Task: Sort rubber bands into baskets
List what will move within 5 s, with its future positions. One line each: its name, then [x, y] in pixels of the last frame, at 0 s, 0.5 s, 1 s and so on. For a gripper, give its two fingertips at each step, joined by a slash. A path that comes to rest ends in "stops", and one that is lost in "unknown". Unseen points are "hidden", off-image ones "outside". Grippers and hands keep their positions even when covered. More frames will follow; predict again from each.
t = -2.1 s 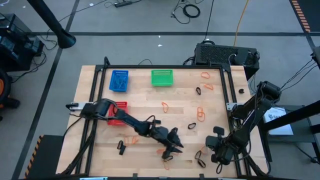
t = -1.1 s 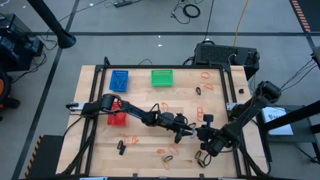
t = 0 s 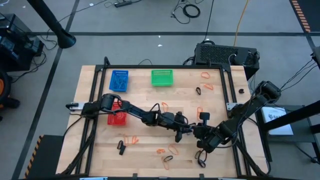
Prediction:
light blue rubber band: [190, 130] [191, 129] hidden hidden hidden [122, 84] stops
robot's left gripper: [192, 128]/[192, 131] [192, 130]/[192, 130] [180, 122]/[180, 122] [128, 94]/[128, 94] [122, 82]/[122, 82] [115, 77]/[117, 79] [117, 74]/[120, 77] [150, 113]/[150, 117] [157, 130]/[156, 136] [165, 147]/[163, 152] [165, 150]/[163, 154]
robot's right gripper: [192, 127]/[192, 127] [193, 129]/[193, 127] [191, 127]/[192, 121] [193, 123]/[194, 118] [190, 121]/[191, 116] [189, 120]/[190, 115] [187, 119]/[188, 114] [186, 118]/[188, 113] [186, 119]/[188, 114] [186, 118]/[188, 113] [185, 115]/[187, 110]

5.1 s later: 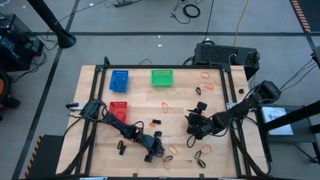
orange rubber band: [161, 152] hidden hidden hidden hidden hidden [120, 112] [120, 112] [120, 112] hidden hidden
robot's left gripper: [164, 152]/[163, 155] [157, 139]/[157, 139] [123, 113]/[123, 113] [118, 112]/[118, 113] [119, 110]/[120, 113] [127, 111]/[127, 116] [141, 136]/[140, 141] [136, 139]/[135, 144] [134, 132]/[134, 132] [126, 109]/[126, 109] [117, 109]/[118, 110]
robot's right gripper: [185, 115]/[187, 110] [185, 115]/[187, 110] [184, 115]/[186, 110] [184, 115]/[186, 110] [184, 115]/[186, 110] [184, 112]/[186, 107] [184, 111]/[186, 106] [184, 111]/[186, 106] [184, 111]/[186, 106] [184, 111]/[186, 106] [184, 108]/[187, 103]

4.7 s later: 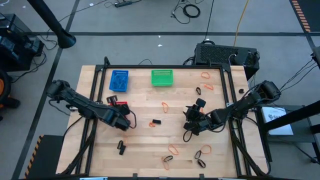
orange rubber band: [209, 87] [209, 87] hidden hidden hidden hidden hidden hidden hidden hidden [178, 92]
robot's left gripper: [121, 108]/[121, 109] [117, 110]/[118, 113] [125, 103]/[127, 108] [139, 117]/[138, 124] [137, 119]/[136, 125] [138, 119]/[136, 125] [139, 120]/[137, 127] stops
robot's right gripper: [184, 111]/[186, 106] [185, 102]/[188, 98] [193, 88]/[196, 85] [205, 85]/[209, 83] [205, 86]/[209, 84] [204, 88]/[205, 88] [203, 85]/[205, 84] [202, 86]/[210, 84] [202, 87]/[209, 85] [202, 83]/[202, 83] [179, 91]/[179, 91]

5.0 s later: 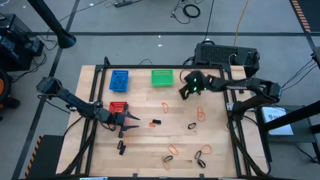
orange rubber band: [178, 92] [166, 129] [162, 143] [162, 143] [161, 140] hidden hidden hidden hidden hidden [119, 109]
robot's left gripper: [140, 120]/[139, 127] [153, 129]/[151, 136] [163, 140]/[160, 146] [162, 141]/[161, 143] [161, 141]/[161, 141] [139, 123]/[139, 124] [121, 110]/[121, 110] [119, 110]/[120, 112] [119, 113]/[120, 116] [124, 112]/[125, 115] [146, 120]/[146, 124]
robot's right gripper: [179, 91]/[179, 91] [166, 130]/[166, 130] [163, 145]/[163, 145] [163, 145]/[163, 145] [162, 141]/[162, 137] [163, 140]/[163, 133] [163, 140]/[162, 133] [162, 138]/[161, 131] [162, 138]/[161, 131] [179, 146]/[179, 140] [201, 148]/[204, 143]

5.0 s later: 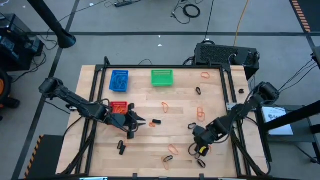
orange rubber band: [206, 150] hidden hidden hidden [177, 142] [177, 140] [177, 139] [176, 138] [175, 137] [174, 136] hidden
robot's left gripper: [146, 120]/[146, 124] [158, 128]/[158, 132] [159, 130]/[158, 134] [161, 137]/[160, 141] [172, 137]/[172, 140] [175, 140]/[174, 143] [175, 140]/[175, 143] [177, 140]/[176, 143] [177, 138]/[177, 139] [176, 139]/[176, 139] [150, 121]/[150, 121]
robot's right gripper: [201, 148]/[204, 143] [207, 149]/[210, 143] [211, 150]/[212, 147] [207, 141]/[207, 141] [180, 137]/[180, 137] [176, 135]/[176, 135] [176, 134]/[176, 134] [175, 132]/[175, 132] [175, 133]/[175, 133] [176, 134]/[176, 132] [176, 134]/[176, 129]

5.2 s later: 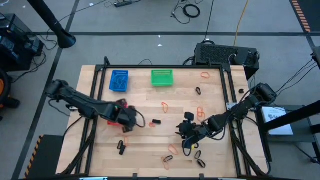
robot's left gripper: [133, 115]/[133, 115] [120, 112]/[121, 113] [119, 115]/[120, 118] [137, 109]/[138, 112] [163, 105]/[163, 109] [164, 104]/[163, 107] [165, 104]/[164, 107] [166, 104]/[165, 106] [162, 107]/[162, 107] [162, 101]/[161, 104] [165, 101]/[164, 107]
robot's right gripper: [176, 132]/[176, 128] [176, 132]/[176, 127] [176, 132]/[176, 127] [175, 126]/[176, 122] [176, 126]/[177, 121] [178, 125]/[179, 121] stops

